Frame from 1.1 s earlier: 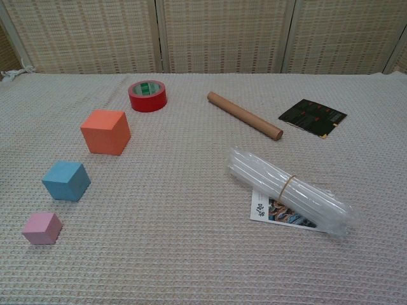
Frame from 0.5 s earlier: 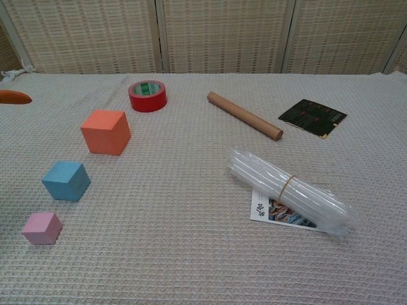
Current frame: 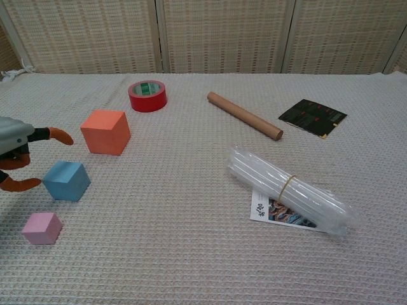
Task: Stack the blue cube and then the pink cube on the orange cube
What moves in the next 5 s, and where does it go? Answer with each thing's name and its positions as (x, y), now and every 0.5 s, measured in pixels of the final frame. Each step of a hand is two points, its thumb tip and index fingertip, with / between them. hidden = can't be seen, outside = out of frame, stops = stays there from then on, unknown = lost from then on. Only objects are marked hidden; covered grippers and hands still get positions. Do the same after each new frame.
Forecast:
blue cube: (66, 181) (68, 180) (62, 151) (62, 111) (96, 95) (103, 98) (104, 105) (100, 107) stops
left robot hand: (41, 182)/(73, 143) (51, 184)/(72, 158) (47, 158)/(64, 132) (48, 117)/(60, 93) (85, 100)/(94, 78) (92, 102)/(101, 83) (93, 109)/(104, 89) (88, 111)/(100, 91) (87, 114)/(105, 92) (83, 114)/(109, 72) (2, 201)/(37, 147)

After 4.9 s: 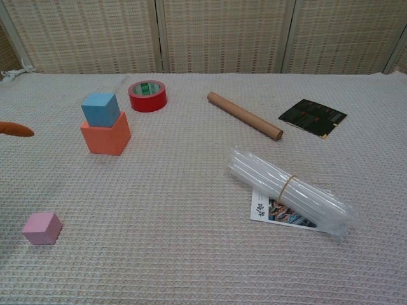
pink cube: (43, 228) (43, 228) (43, 228) (41, 218) (28, 140) (59, 89) (83, 81) (94, 87) (97, 90) stops
left robot hand: (0, 187)/(34, 134) (10, 253)/(47, 196) (24, 243)/(45, 212) (26, 229)/(40, 204) (13, 147)/(25, 125) (45, 94)/(57, 76) (70, 85)/(81, 70) (82, 90)/(92, 76) (86, 93)/(96, 80) stops

